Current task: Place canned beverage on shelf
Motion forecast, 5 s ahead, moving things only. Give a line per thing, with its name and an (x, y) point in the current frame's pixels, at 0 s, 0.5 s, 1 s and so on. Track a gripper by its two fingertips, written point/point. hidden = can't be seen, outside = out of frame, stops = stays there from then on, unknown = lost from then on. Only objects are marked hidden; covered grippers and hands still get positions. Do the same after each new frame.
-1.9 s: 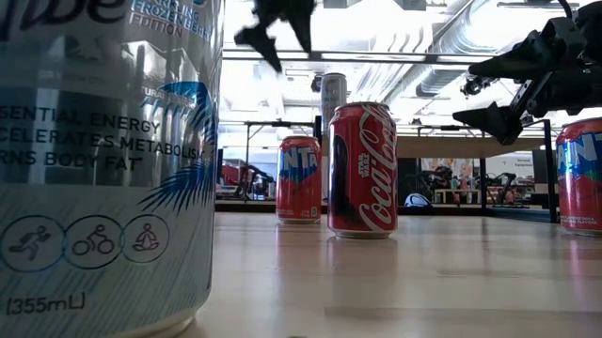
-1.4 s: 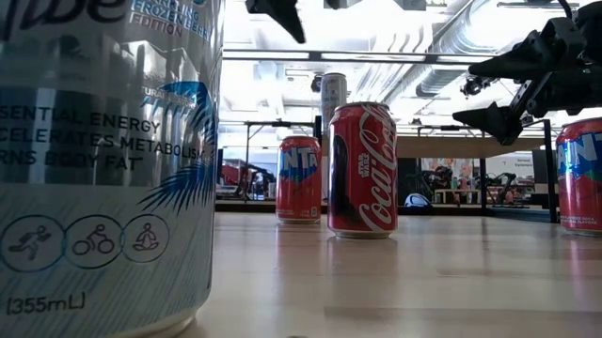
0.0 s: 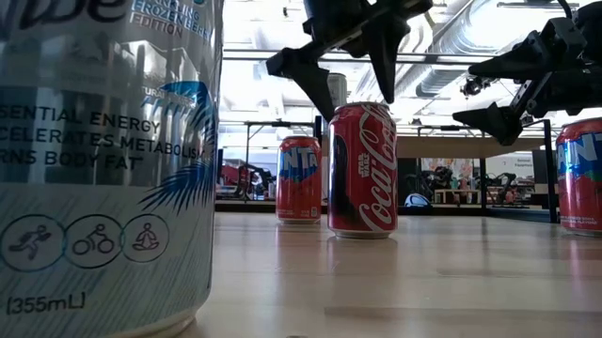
red Coca-Cola can: (362, 170) (363, 170) (364, 170) (362, 158) (357, 130) (344, 96) (334, 99) (335, 80) (334, 78) (333, 83) (332, 86)
robot's left gripper: (331, 112)/(383, 93) (333, 128)/(388, 109) (334, 141)/(389, 125) (331, 129)/(375, 114) (330, 102)/(372, 85) (321, 72)/(355, 56) (316, 78)/(342, 67) (321, 57)/(344, 43) (318, 60)/(339, 48) (315, 67)/(336, 54) (314, 72)/(335, 56)

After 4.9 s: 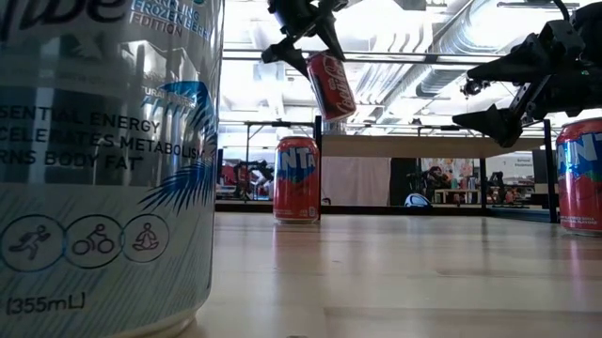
red Coca-Cola can: (331, 86) (335, 83) (342, 61) (330, 38) (434, 8) hidden hidden (438, 2) hidden hidden (404, 8)
robot's left gripper: (315, 71)/(335, 56) (319, 67)/(340, 49) (321, 46)/(345, 20) (302, 20)/outside outside outside outside outside outside outside outside

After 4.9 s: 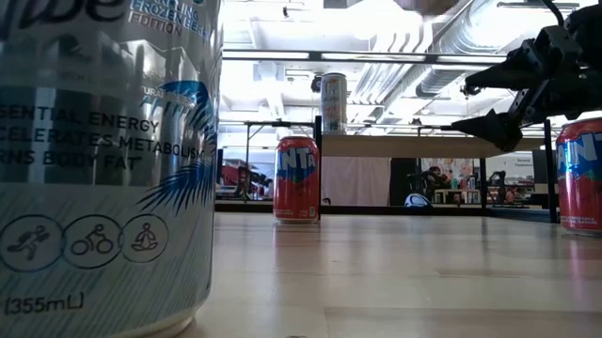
red Coca-Cola can: (425, 0) (318, 38) (344, 108) (366, 166) (374, 167) (380, 170) stops
robot's left gripper: outside (292, 16)/outside (310, 95)/(356, 75) (350, 135)/(398, 119) (352, 144)/(394, 126) (351, 144)/(399, 122) (342, 96)/(401, 56) (298, 25)/(353, 14) (277, 37)/(335, 31) (273, 70)/(322, 67) (281, 89)/(312, 57)

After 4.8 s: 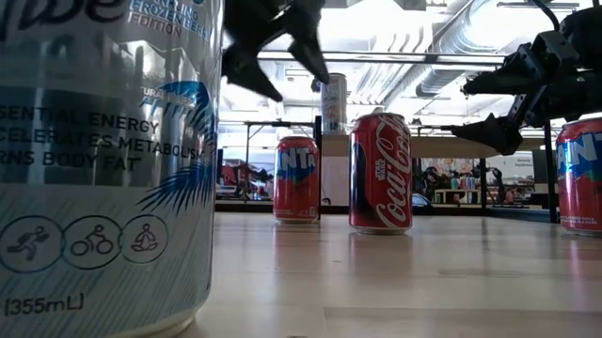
red Fanta can: (296, 180) (296, 180) (296, 180) (296, 180) (296, 180) (299, 173) (312, 136) (325, 100) (343, 90) (356, 85) (354, 96)
robot's left gripper: (284, 93)/(325, 73) (272, 105)/(297, 77) (275, 118)/(304, 102) (279, 142)/(313, 133) (285, 157)/(318, 145) (297, 151)/(317, 140) (305, 115)/(325, 102) (326, 66)/(346, 52) (347, 37)/(366, 21) (353, 56)/(370, 42) (352, 72)/(367, 59)

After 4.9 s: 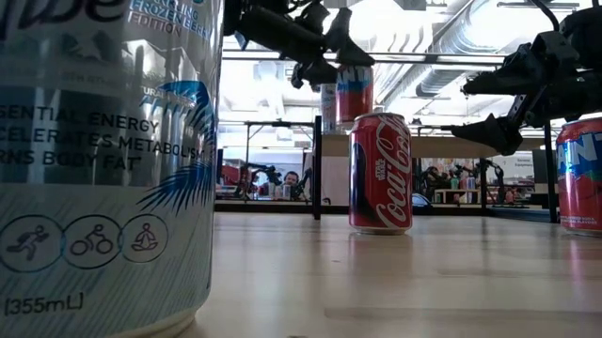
robot's left gripper: (353, 69)/(368, 56) (354, 83)/(370, 69) (354, 78)/(374, 58) (345, 74)/(367, 57) (295, 54)/(317, 34) (239, 22)/outside (245, 11)/outside (240, 7)/outside stops
robot's right gripper: (463, 95)/(451, 134) (464, 95)/(451, 134) (464, 95)/(451, 134) (463, 95)/(451, 134) (463, 95)/(451, 134) (464, 94)/(451, 134) (453, 98)/(451, 140) (449, 97)/(453, 144) (455, 48)/(445, 100) (439, 57)/(453, 82) (380, 69)/(399, 89)

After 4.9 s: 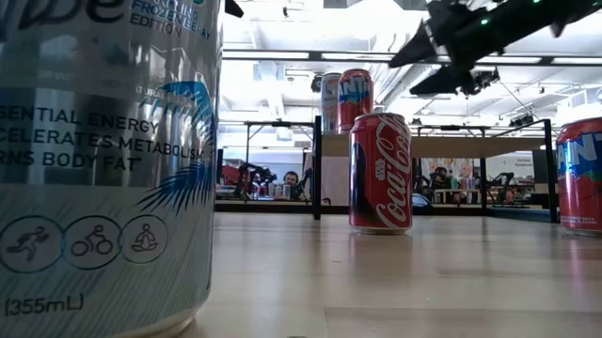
red Fanta can: (356, 103) (356, 103) (356, 103) (356, 104) (360, 106) (366, 109) (373, 113) stops
robot's right gripper: (388, 68)/(406, 92) (354, 81)/(376, 94) (344, 85)/(371, 101) (344, 86)/(369, 104) (348, 90)/(367, 101) (360, 97)/(378, 108) (366, 103)/(379, 116) stops

